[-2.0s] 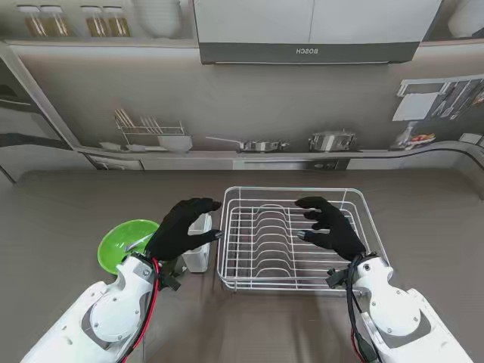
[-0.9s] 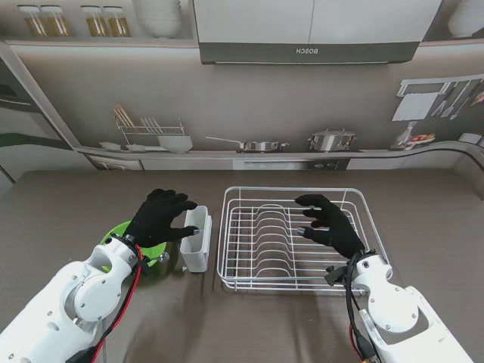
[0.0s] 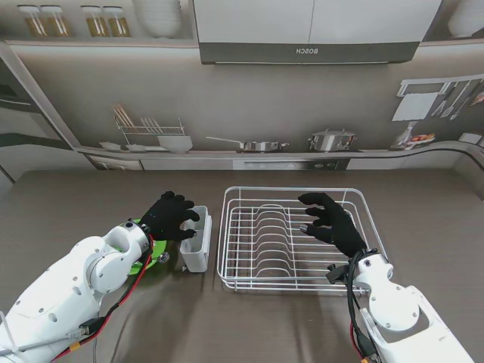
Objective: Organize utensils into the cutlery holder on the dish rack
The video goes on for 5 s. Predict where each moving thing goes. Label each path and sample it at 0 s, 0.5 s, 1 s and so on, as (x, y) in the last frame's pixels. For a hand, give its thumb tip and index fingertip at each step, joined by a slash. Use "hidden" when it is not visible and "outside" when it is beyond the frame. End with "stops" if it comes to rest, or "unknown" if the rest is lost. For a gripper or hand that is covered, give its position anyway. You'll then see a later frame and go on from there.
white plastic cutlery holder: (197, 240) (197, 240) (194, 240) (192, 241) (192, 242) (192, 242) (191, 240) (199, 228) (207, 221) (209, 222) (210, 230)
left robot hand: (195, 234)/(198, 219) (198, 236)/(199, 225) (197, 235)/(199, 226) (195, 235)/(198, 226) (195, 236)/(198, 228) (195, 237)/(197, 228) (194, 235)/(196, 226) (202, 222)/(203, 214) (212, 214)/(213, 207) (216, 216)/(216, 209) (217, 223)/(216, 215)

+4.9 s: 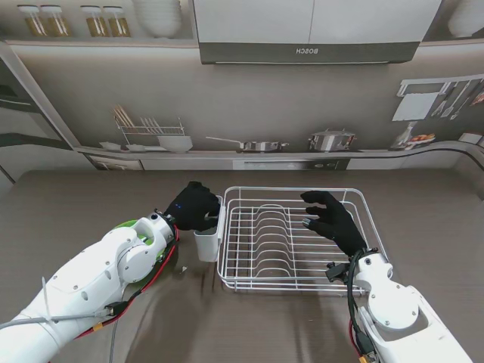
left robot hand: (217, 222)/(216, 214) (216, 228)/(216, 220) (215, 230)/(214, 221) (213, 233)/(212, 223) (206, 230)/(206, 210) (181, 229)/(180, 207) (168, 229)/(167, 207) (166, 231)/(166, 210) (167, 233)/(168, 214) stops

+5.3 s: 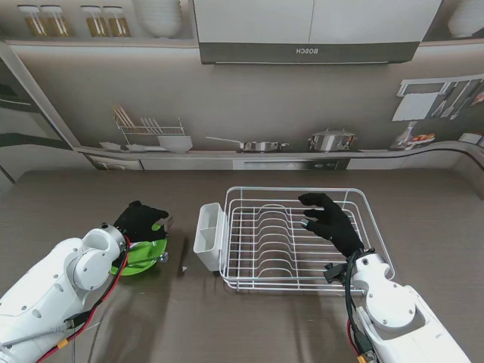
metal fork: (150, 234) (150, 234) (150, 234) (149, 234) (149, 233) (148, 235) (146, 238) (149, 231) (170, 213) (197, 200) (210, 201)
left robot hand: (166, 234)/(168, 216) (169, 233)/(169, 215) (171, 231)/(170, 216) (170, 228)/(170, 217) (167, 225)/(166, 217) (164, 223)/(163, 215) (162, 220)/(160, 213) (164, 212)/(162, 206) (184, 194)/(183, 188) (209, 180)/(208, 175) (220, 183)/(219, 177)

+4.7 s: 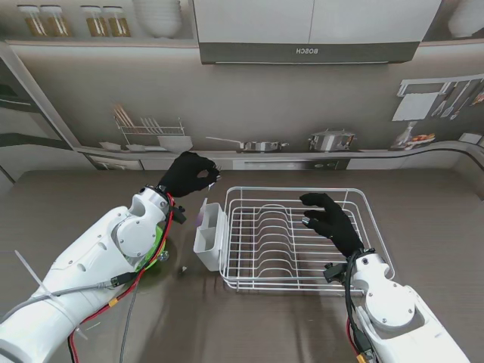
metal fork: (207, 199) (213, 203) (211, 212) (207, 213) stops
left robot hand: (219, 178)/(217, 173) (222, 186)/(221, 180) (218, 201)/(218, 196) (217, 207)/(216, 186) (201, 206)/(198, 181) (175, 224)/(170, 213) (169, 238)/(172, 227) (166, 249)/(174, 237) (167, 253)/(174, 243) (168, 254)/(172, 249) (169, 255)/(173, 250)

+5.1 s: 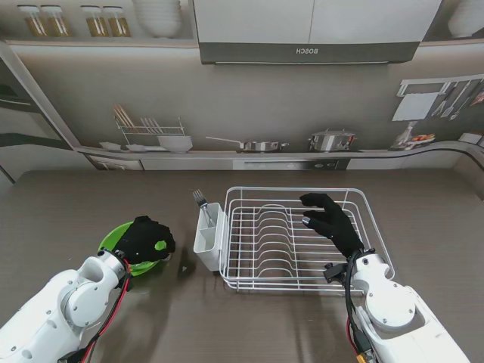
small metal spoon: (150, 261) (151, 261) (150, 260) (156, 253) (168, 234) (197, 216) (206, 219) (210, 232) (212, 239) stops
left robot hand: (169, 255)/(173, 250) (169, 253)/(172, 248) (167, 251)/(170, 245) (166, 239)/(169, 233) (175, 217)/(178, 213) (200, 197)/(204, 193) (211, 199)/(214, 196) (214, 216)/(216, 210) (211, 225)/(216, 219) (208, 223)/(212, 199) (212, 221)/(212, 193)

